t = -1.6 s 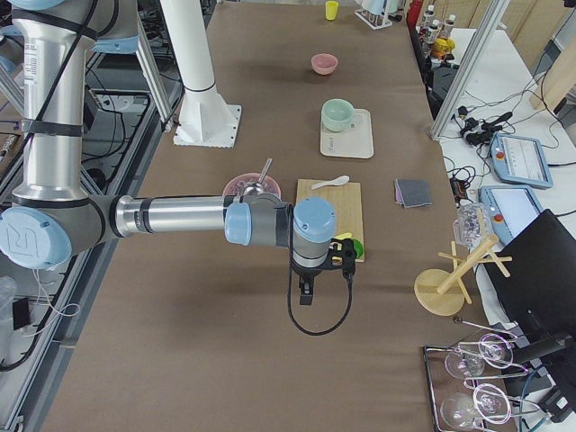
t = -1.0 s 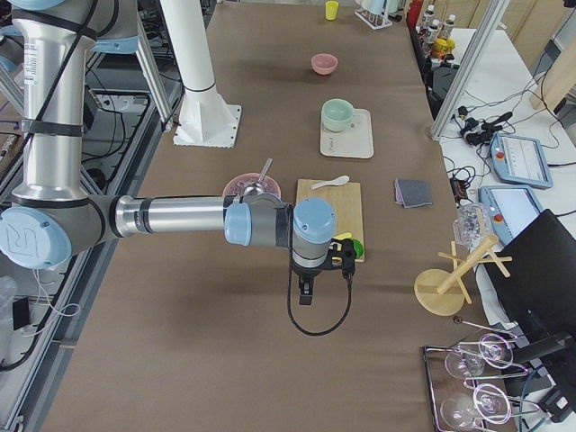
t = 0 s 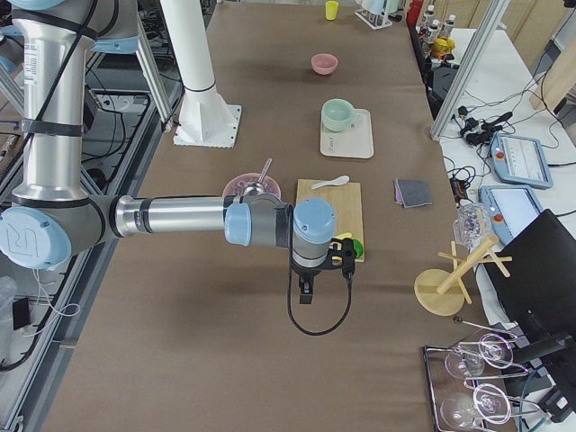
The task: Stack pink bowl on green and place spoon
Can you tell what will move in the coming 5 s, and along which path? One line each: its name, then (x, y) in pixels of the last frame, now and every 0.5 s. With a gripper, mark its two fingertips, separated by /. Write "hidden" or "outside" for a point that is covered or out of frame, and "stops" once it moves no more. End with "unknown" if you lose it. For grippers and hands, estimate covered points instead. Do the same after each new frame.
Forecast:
robot's left gripper: outside outside outside outside outside outside outside outside outside outside outside/(326, 3)

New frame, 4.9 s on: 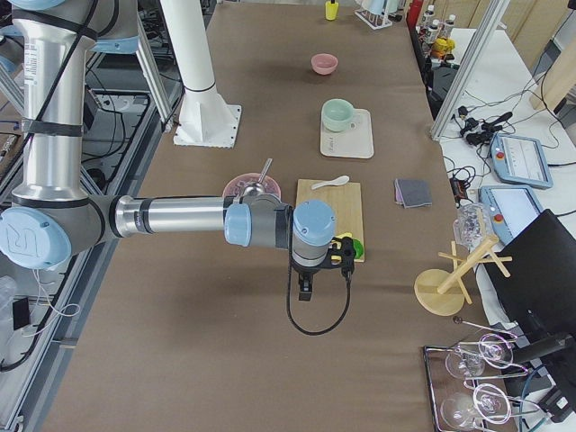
small pink bowl: (324, 63) (324, 63) (324, 63) (324, 63) (324, 63) (329, 60) (335, 56) (340, 52) (343, 58) (344, 65) (346, 69)
robot's left gripper: outside/(324, 2) (332, 16)/(332, 22) (325, 41)/(325, 47) (320, 51)/(320, 58) (318, 54)/(318, 60) (315, 57)/(315, 58) (322, 47)/(322, 48) (331, 46)/(331, 46) (334, 53)/(334, 53) (336, 62)/(337, 62) (336, 64)/(336, 64)
robot's right gripper: (305, 259)/(304, 291) (305, 257)/(305, 289) (306, 257)/(305, 289) (305, 256)/(305, 288) (305, 256)/(305, 288) (305, 256)/(305, 287) (311, 237)/(315, 267) (325, 194)/(333, 220) (331, 162)/(339, 183) (324, 167)/(333, 184) (321, 174)/(328, 189)

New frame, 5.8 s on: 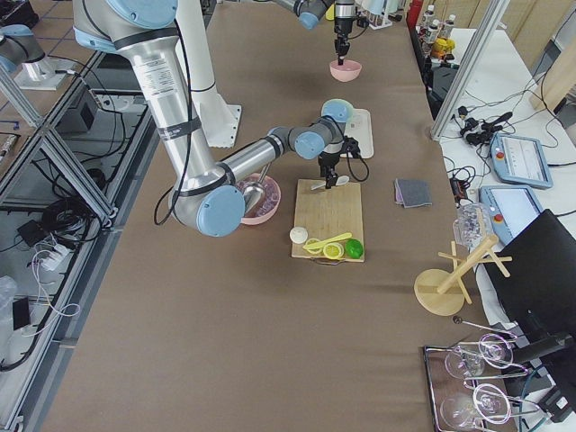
small pink bowl: (346, 70) (346, 70) (345, 70) (345, 74) (341, 89) (339, 99) (339, 102) (339, 105) stops
white spoon: (332, 182) (332, 182) (334, 180) (342, 171) (349, 164) (351, 161) (352, 159) (352, 158) (350, 149) (344, 124) (338, 98)
robot's left gripper: (336, 65)/(336, 65) (336, 65)/(336, 65) (336, 65)/(336, 65) (335, 66)/(336, 67) (335, 84)/(335, 84) (330, 95)/(331, 95) (331, 97)/(331, 97) (332, 98)/(332, 99) (335, 88)/(339, 92) (347, 64)/(353, 67) (350, 54)/(355, 56)
robot's right gripper: (323, 177)/(328, 188) (322, 180)/(326, 188) (324, 183)/(325, 186) (333, 173)/(334, 176) (342, 165)/(343, 168) (345, 161)/(346, 164) (345, 160)/(347, 164) (346, 160)/(347, 164) (346, 154)/(347, 158) (340, 117)/(340, 120) (328, 96)/(327, 99)

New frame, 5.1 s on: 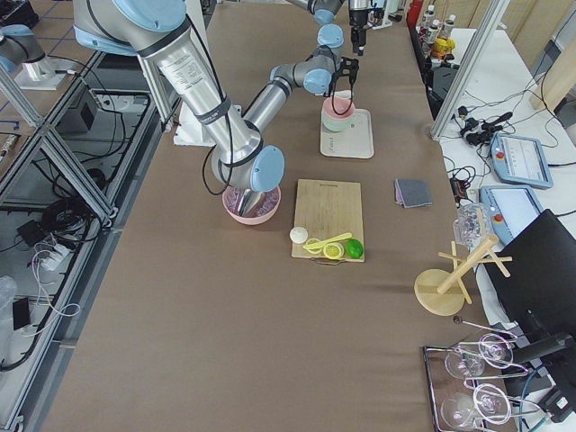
white spoon: (337, 95) (334, 100) (331, 105) stops
robot's left gripper: (350, 53)/(355, 56) (350, 54)/(355, 57) (350, 54)/(355, 57) (352, 52)/(357, 55) (360, 22)/(366, 26) outside outside outside outside stops
robot's right gripper: (328, 93)/(327, 97) (332, 89)/(331, 92) (331, 91)/(330, 95) (339, 84)/(334, 101) (354, 124)/(354, 142) (356, 188)/(361, 209) (327, 257)/(330, 288) (319, 274)/(318, 308) stops

